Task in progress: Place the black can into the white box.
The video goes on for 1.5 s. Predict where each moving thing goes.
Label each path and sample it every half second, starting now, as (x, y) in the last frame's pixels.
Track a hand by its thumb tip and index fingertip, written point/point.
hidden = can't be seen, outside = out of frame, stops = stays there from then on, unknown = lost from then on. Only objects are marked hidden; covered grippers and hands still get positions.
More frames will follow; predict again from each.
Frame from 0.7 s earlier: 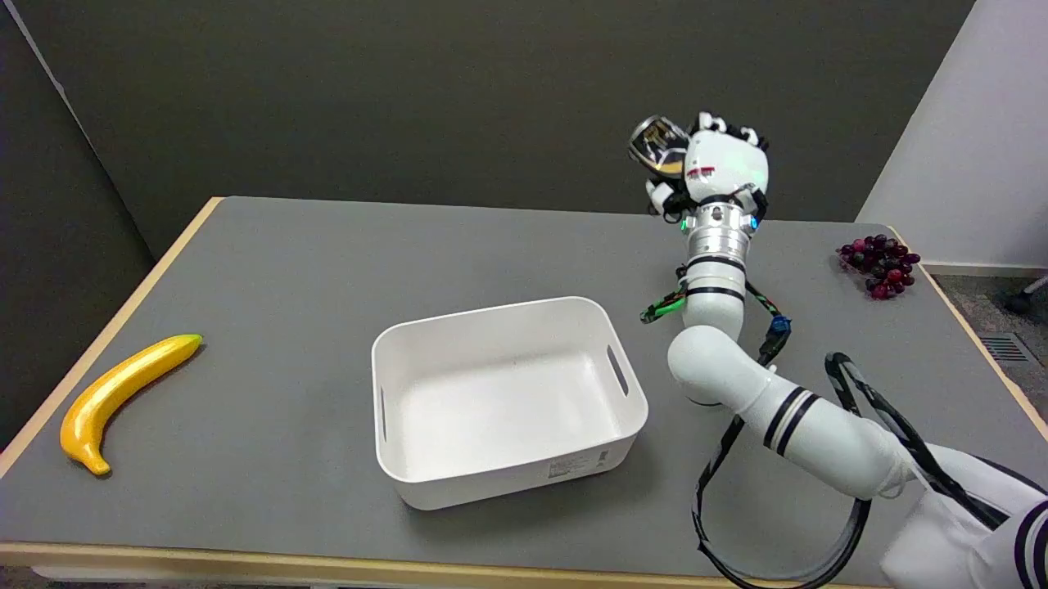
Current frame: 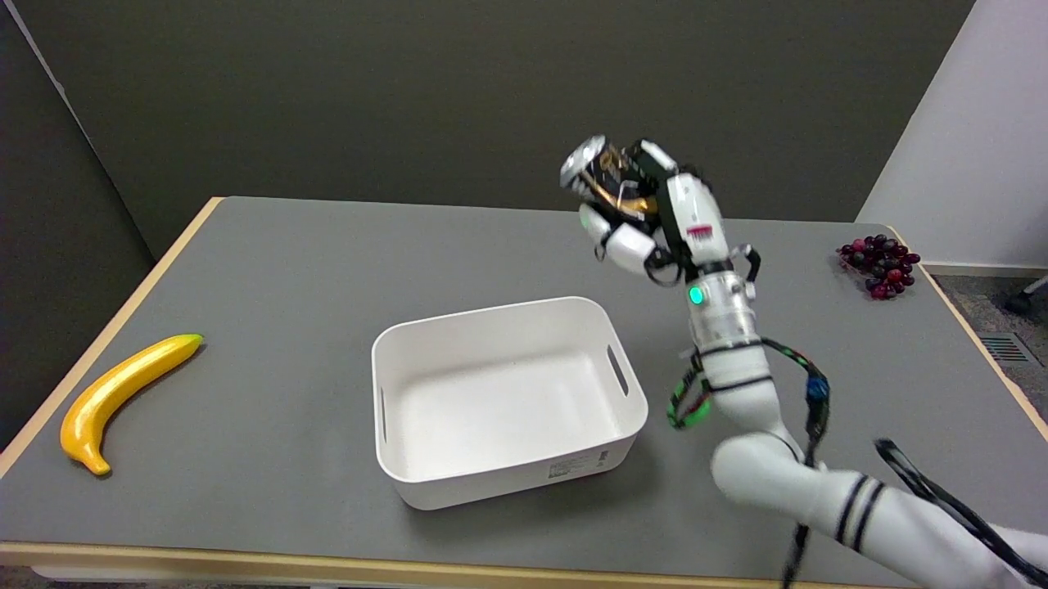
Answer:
black can: (609, 182) (608, 280) (577, 298) (567, 294)
white robot hand: (585, 211)/(622, 152) (581, 311)/(604, 247) (556, 328)/(566, 258) (558, 304)/(558, 214)

